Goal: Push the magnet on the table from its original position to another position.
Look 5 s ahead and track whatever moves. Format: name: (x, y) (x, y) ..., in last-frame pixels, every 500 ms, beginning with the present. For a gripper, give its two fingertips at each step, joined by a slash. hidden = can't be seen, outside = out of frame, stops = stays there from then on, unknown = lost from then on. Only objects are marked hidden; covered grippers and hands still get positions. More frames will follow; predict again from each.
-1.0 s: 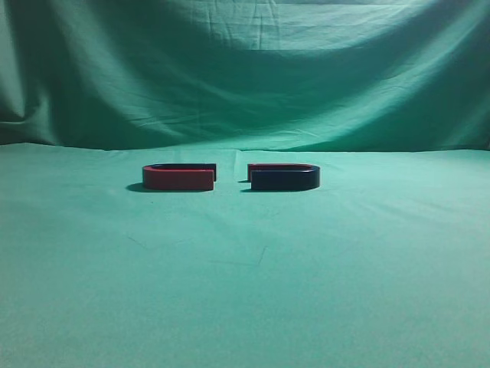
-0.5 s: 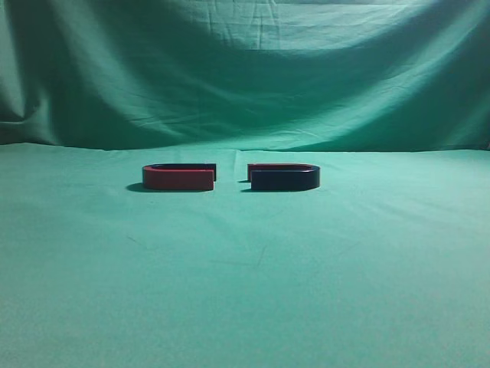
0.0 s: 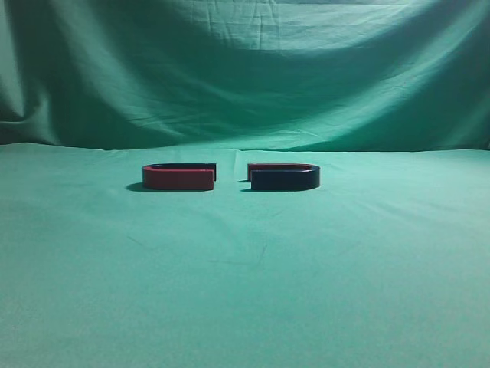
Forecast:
horseshoe magnet with red front arm: (179, 176) (179, 176) (179, 176) (179, 176) (179, 176) (179, 176) (179, 176) (179, 176) (169, 176) stops
horseshoe magnet with blue front arm: (284, 176) (284, 176) (284, 176) (284, 176) (284, 176) (284, 176) (284, 176) (271, 176) (240, 176) stops
robot's right gripper: outside outside outside outside (418, 68)/(418, 68) (354, 152)/(354, 152) (338, 178)/(338, 178) (313, 174)/(313, 174) (282, 168)/(282, 168) (299, 91)/(299, 91) outside

